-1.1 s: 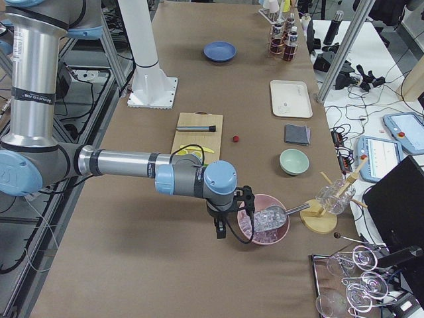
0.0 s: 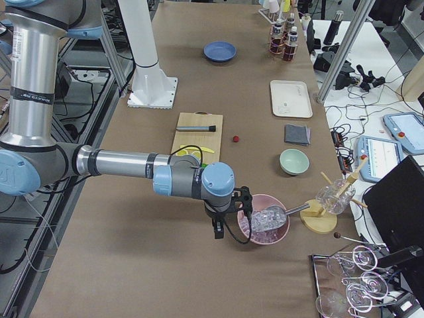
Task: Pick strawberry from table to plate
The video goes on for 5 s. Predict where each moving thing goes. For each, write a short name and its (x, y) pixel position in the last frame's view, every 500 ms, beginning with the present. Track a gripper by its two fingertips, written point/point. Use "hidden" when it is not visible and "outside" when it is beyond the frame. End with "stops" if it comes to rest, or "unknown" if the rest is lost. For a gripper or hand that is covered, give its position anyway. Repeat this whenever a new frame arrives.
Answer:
blue plate: (220, 51) (220, 51) (220, 51) (220, 51) (220, 51) (220, 51) (220, 53) (224, 58) (226, 66) (222, 76) (217, 85)
left gripper: (219, 238)/(219, 236) (220, 236)/(221, 234) (222, 234)/(222, 232) (223, 232)/(223, 229) (230, 219)/(230, 216) (236, 206)/(236, 204) (240, 198)/(240, 195) (245, 176)/(245, 174) (247, 154)/(247, 151) (243, 149)/(243, 146) (238, 144)/(239, 141)
right gripper: outside outside outside (225, 17)/(225, 15) (224, 32)/(224, 30) (222, 45)/(222, 43) (222, 46)/(222, 43) (223, 49)/(223, 47) (224, 57)/(224, 55) (220, 66)/(220, 63) (217, 74)/(216, 72)

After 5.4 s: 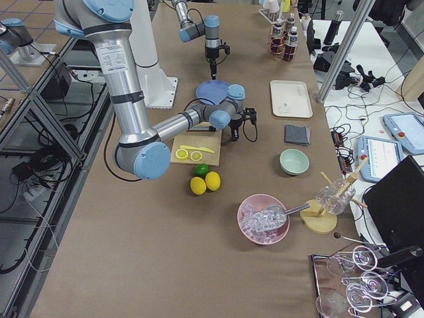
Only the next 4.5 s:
red strawberry: (235, 138) (227, 121) (219, 103) (215, 97) (213, 95) stops
left gripper: (235, 140)/(236, 138) (226, 123)/(228, 121) (217, 105)/(220, 104) (215, 98)/(218, 97) (215, 95)/(218, 94) (215, 91)/(218, 90) (237, 109)/(238, 108) (239, 150)/(240, 147) (236, 195)/(236, 192) (234, 228)/(234, 225)
right gripper: (214, 80)/(213, 77) (224, 68)/(223, 66) (233, 56)/(233, 54) (237, 51)/(237, 49) (237, 47)/(237, 45) (238, 44)/(238, 42) (242, 28)/(242, 26) outside outside outside

